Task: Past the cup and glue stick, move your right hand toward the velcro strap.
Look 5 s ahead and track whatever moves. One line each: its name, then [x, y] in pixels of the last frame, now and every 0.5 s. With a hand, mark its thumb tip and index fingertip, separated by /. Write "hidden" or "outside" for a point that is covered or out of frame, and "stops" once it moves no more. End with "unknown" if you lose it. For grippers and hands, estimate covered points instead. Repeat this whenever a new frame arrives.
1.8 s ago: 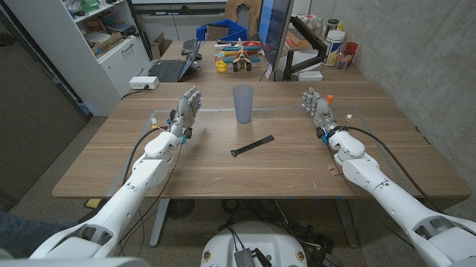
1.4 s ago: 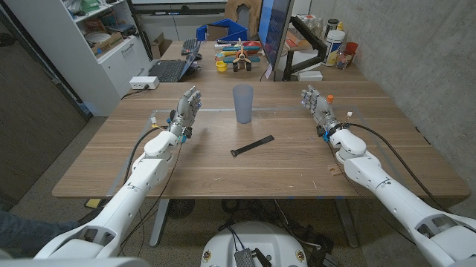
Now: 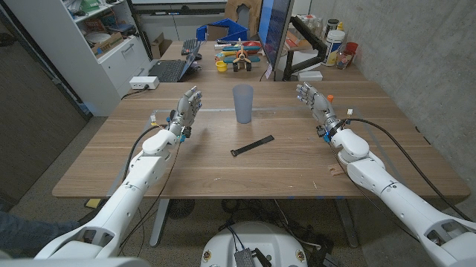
right robot hand: [305, 83]/[298, 86] [303, 83]/[296, 84] [301, 82]/[295, 83] [299, 82]/[292, 81] [295, 84]/[288, 81] [290, 86]/[283, 81] [284, 88]/[279, 82] [280, 90]/[274, 82] [276, 91]/[271, 81] [271, 93]/[266, 81] [264, 98]/[260, 84]

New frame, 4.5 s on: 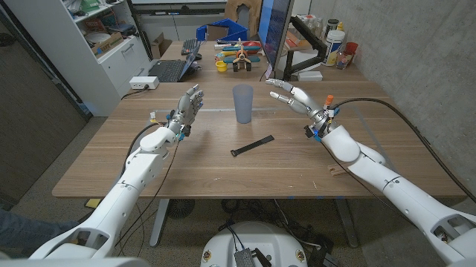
right robot hand: [271, 93]/[266, 81] [264, 98]/[260, 84] [260, 102]/[256, 87] [257, 107]/[253, 90] [255, 112]/[250, 94] [252, 116]/[247, 98] [249, 120]/[244, 103] [248, 125]/[241, 108] [247, 129]/[240, 113] [245, 132]/[239, 117] [244, 136]/[238, 121]

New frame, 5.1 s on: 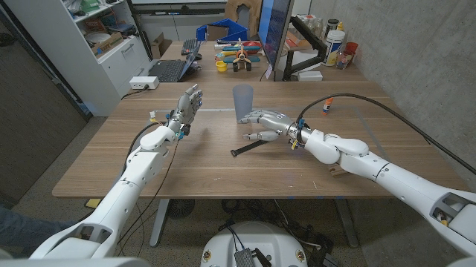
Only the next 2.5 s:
right robot hand: [244, 136]/[238, 122] [242, 139]/[237, 125] [241, 142]/[237, 128] [242, 144]/[237, 131] stops

